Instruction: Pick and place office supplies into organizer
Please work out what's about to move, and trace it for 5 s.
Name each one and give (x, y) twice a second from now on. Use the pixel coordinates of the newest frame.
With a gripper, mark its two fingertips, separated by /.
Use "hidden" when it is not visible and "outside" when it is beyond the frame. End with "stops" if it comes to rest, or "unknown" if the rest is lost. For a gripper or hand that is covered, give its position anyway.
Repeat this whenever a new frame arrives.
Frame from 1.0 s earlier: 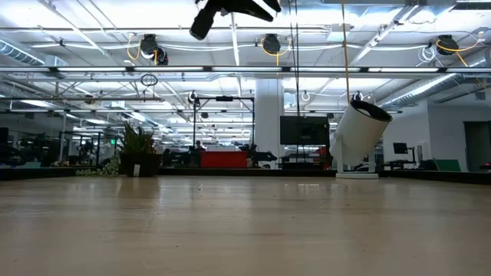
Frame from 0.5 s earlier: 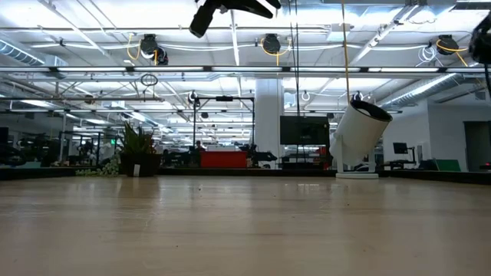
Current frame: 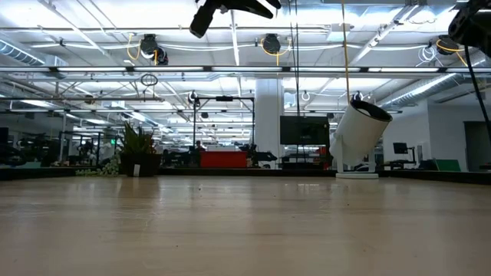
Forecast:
robot's left gripper: (275, 17)/(280, 9) (275, 18)/(280, 9) (275, 18)/(280, 9) (274, 22)/(279, 13) outside outside outside (279, 31)/(278, 22) (217, 35)/(216, 28) (182, 48)/(180, 41) (154, 48)/(150, 41)
robot's right gripper: outside outside outside outside outside outside (402, 25)/(398, 30) (397, 24)/(391, 30) (395, 23)/(390, 28) (405, 12)/(400, 17) (408, 16)/(404, 21)

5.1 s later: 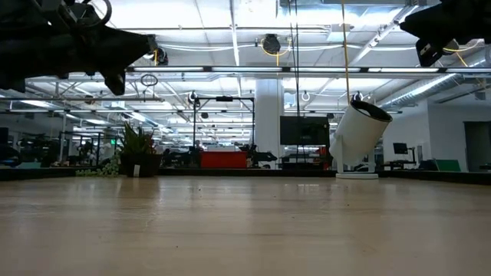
robot's left gripper: (153, 45)/(149, 38) (137, 32)/(133, 25) (118, 35)/(113, 28) (117, 44)/(112, 37) (118, 51)/(113, 44) stops
robot's right gripper: (406, 17)/(402, 22) (400, 31)/(398, 36) (408, 28)/(405, 33) (386, 49)/(383, 54) (386, 74)/(383, 78) stops

